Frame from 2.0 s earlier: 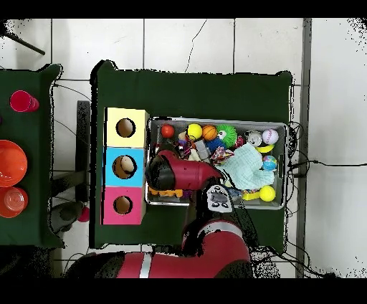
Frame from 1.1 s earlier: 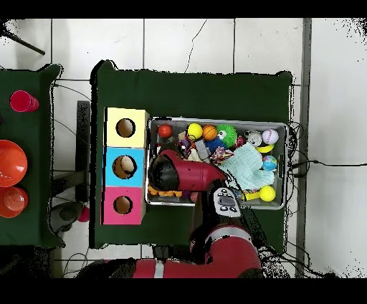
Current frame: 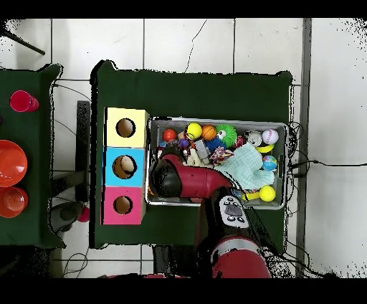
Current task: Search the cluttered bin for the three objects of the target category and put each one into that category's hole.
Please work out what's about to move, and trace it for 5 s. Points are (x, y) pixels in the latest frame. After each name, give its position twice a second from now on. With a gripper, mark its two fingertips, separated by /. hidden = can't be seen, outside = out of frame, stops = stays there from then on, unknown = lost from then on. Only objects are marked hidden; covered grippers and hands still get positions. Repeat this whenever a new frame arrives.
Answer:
crushed plastic bottle with blue label: (165, 146) (165, 146) (164, 146) (163, 146) (163, 147) (163, 147) (162, 147) (162, 148) (162, 150) (158, 154) (157, 156)
gripper: (174, 144)/(176, 144) (174, 143)/(176, 143) (175, 143)/(176, 143) (176, 144)/(176, 144) (174, 145)/(174, 145) (174, 145)/(174, 145) (174, 145)/(174, 145) (176, 147)/(176, 147) (177, 147)/(177, 147) (168, 154)/(168, 154) (169, 153)/(169, 153)

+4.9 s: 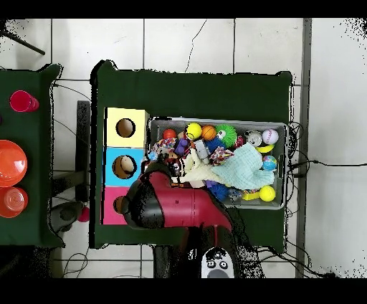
crushed plastic bottle with blue label: (156, 156) (159, 155) (154, 158) (148, 161) (143, 166) (134, 171) (125, 177) (114, 181) (106, 180) (104, 181) (114, 179)
gripper: (168, 154)/(168, 154) (172, 153)/(172, 153) (170, 158)/(170, 158) (164, 161)/(164, 161) (159, 165)/(159, 165) (151, 170)/(151, 170) (140, 174)/(140, 174) (133, 178)/(133, 178) (127, 175)/(127, 175) (126, 177)/(126, 177) (134, 175)/(134, 175)

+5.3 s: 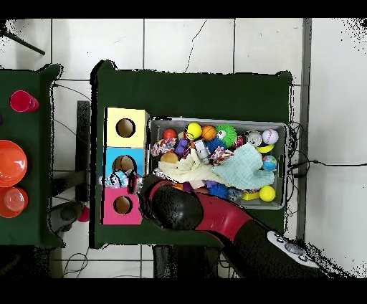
crushed plastic bottle with blue label: (120, 178) (116, 178) (108, 180) (107, 182) (112, 181) (114, 180) (115, 180) (116, 177) (116, 175) (115, 175) (108, 178)
gripper: (138, 175)/(138, 175) (135, 174)/(135, 174) (129, 176)/(129, 176) (128, 176)/(128, 176) (130, 176)/(130, 176) (131, 176)/(131, 176) (132, 175)/(132, 175) (133, 172)/(133, 172) (134, 169)/(134, 169) (132, 171)/(132, 171) (128, 173)/(128, 173)

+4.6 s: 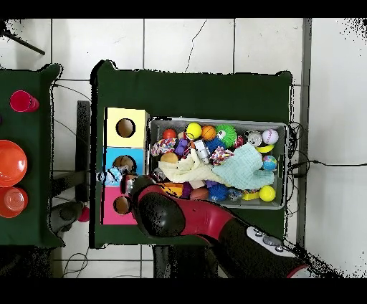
crushed plastic bottle with blue label: (115, 175) (108, 178) (104, 179) (106, 179) (107, 180) (107, 179) (106, 180) (106, 181) (106, 180) (107, 179) (110, 178)
gripper: (132, 171)/(132, 171) (128, 173)/(128, 173) (125, 175)/(125, 175) (126, 175)/(126, 175) (128, 175)/(128, 175) (128, 175)/(128, 175) (123, 175)/(135, 174) (124, 177)/(136, 175) (124, 177)/(136, 176) (126, 176)/(138, 174) (128, 175)/(140, 173)

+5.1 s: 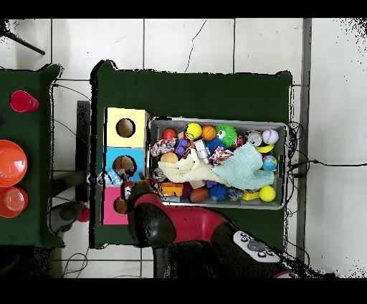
crushed plastic bottle with blue label: (112, 178) (114, 177) (116, 173) (122, 161) stops
gripper: (129, 175)/(141, 173) (130, 175)/(142, 173) (132, 173)/(144, 171) (134, 170)/(146, 168) (138, 169)/(150, 167) (139, 168)/(151, 166) (142, 165)/(154, 163) (141, 167)/(154, 165) (133, 166)/(146, 164) (133, 164)/(140, 163) (136, 163)/(136, 163)

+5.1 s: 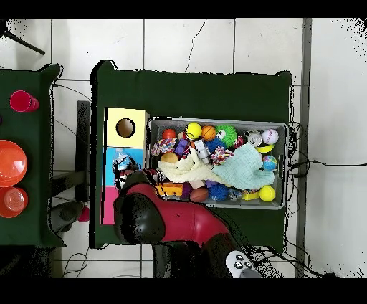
gripper: (136, 163)/(136, 163) (133, 162)/(133, 162) (128, 163)/(128, 163) (124, 170)/(124, 170) (125, 172)/(125, 172) (128, 174)/(128, 174) (130, 173)/(130, 173) (130, 173)/(130, 173) (130, 173)/(130, 173) (131, 173)/(131, 173) (129, 176)/(129, 176)

